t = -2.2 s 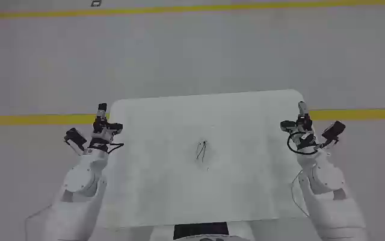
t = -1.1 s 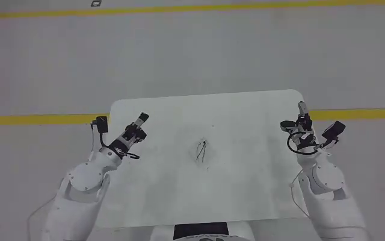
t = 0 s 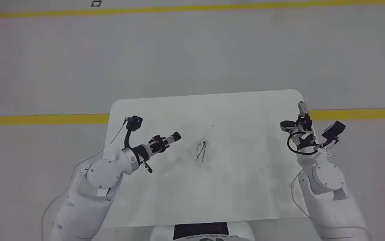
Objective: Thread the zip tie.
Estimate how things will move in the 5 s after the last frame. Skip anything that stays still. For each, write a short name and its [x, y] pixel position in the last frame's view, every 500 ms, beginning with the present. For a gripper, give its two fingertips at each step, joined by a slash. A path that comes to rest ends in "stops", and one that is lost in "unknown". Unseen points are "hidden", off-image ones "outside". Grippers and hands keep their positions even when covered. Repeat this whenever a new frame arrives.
robot's left gripper: [160, 141]/[179, 135] [175, 141]/[198, 138] [170, 144]/[198, 142] [166, 147]/[195, 149] [163, 148]/[193, 152] [166, 147]/[196, 155] [168, 147]/[198, 158] [168, 147]/[198, 159] [178, 145]/[208, 162] [185, 143]/[213, 159] [184, 143]/[213, 159]

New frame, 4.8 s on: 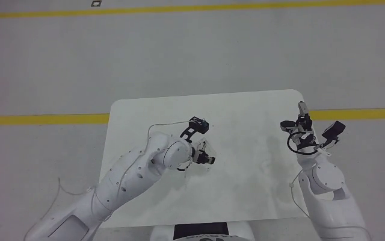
robot's left gripper: [185, 144]/[214, 160] [185, 144]/[214, 158] [187, 144]/[215, 159] [189, 141]/[215, 155] [197, 146]/[204, 150] [199, 149]/[203, 151] [200, 149]/[202, 150] [199, 148]/[202, 150] [199, 149]/[201, 150] [202, 149]/[202, 149] [198, 150]/[198, 150]

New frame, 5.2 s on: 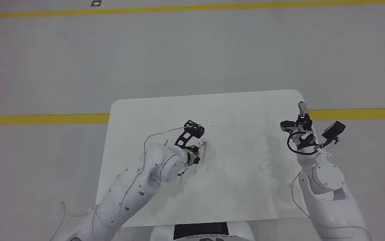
black zip tie: [197, 154] [193, 159] [192, 162] [183, 158] [172, 154] [173, 158] stops
robot's left gripper: [195, 152]/[195, 152] [191, 157]/[191, 158] [193, 161]/[193, 161] [187, 154]/[187, 154] [173, 154]/[173, 154] [175, 158]/[175, 158] stops
robot's right gripper: [303, 101]/[285, 122] [303, 101]/[285, 122] [303, 101]/[285, 122] [303, 101]/[285, 122] [303, 101]/[285, 122] [303, 101]/[285, 122] [295, 102]/[278, 122] [236, 127]/[237, 139] [231, 129]/[233, 140] [175, 152]/[186, 157] [173, 148]/[182, 154]

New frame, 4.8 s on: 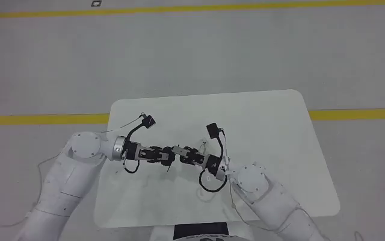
robot's right gripper: [173, 148]/[182, 154] [173, 148]/[182, 154] [175, 146]/[181, 155] [185, 139]/[182, 157] [182, 131]/[178, 151] [178, 139]/[177, 146] [177, 144]/[177, 145] stops

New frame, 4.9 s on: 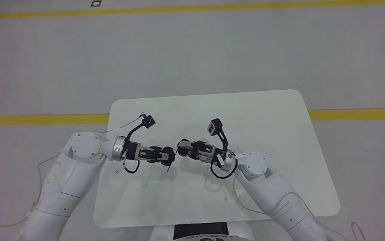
black zip tie: [173, 158] [174, 157] [181, 151] [187, 141] [190, 132] [192, 125] [187, 125] [185, 126] [184, 126] stops
robot's left gripper: [175, 158]/[175, 158] [175, 158]/[175, 158] [172, 155]/[175, 157] [164, 147]/[168, 148] [176, 141]/[173, 134] [177, 138]/[175, 131] [186, 132]/[181, 121] [187, 133]/[182, 122] [187, 132]/[183, 122] [188, 129]/[186, 123] [189, 129]/[187, 123]
robot's right gripper: [178, 143]/[177, 144] [177, 143]/[177, 144] [185, 139]/[185, 139] [194, 132]/[193, 133] [199, 121]/[199, 121] [202, 116]/[202, 116] [196, 116]/[196, 117] [195, 117]/[195, 118] stops

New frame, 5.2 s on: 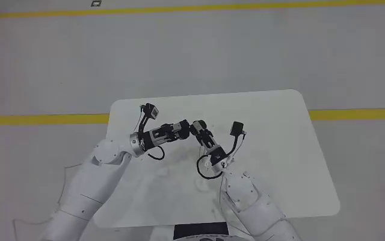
black zip tie: [183, 129] [183, 129] [183, 129] [183, 130] [181, 130] [177, 136] [166, 142] [165, 153] [167, 158] stops
robot's left gripper: [189, 129]/[187, 124] [189, 129]/[188, 124] [189, 128]/[189, 125] [190, 129]/[190, 127] [188, 128]/[188, 128] [186, 135]/[186, 135] [171, 145]/[171, 144] [173, 153]/[173, 153] [175, 159]/[175, 159] stops
robot's right gripper: [194, 121]/[194, 121] [193, 122]/[194, 122] [194, 122]/[194, 122] [193, 123]/[193, 123] [193, 123]/[194, 123] [193, 125]/[193, 134] [199, 130]/[192, 141] [193, 138]/[185, 150] [188, 148]/[180, 163] [194, 145]/[183, 158] [181, 152]/[178, 157]

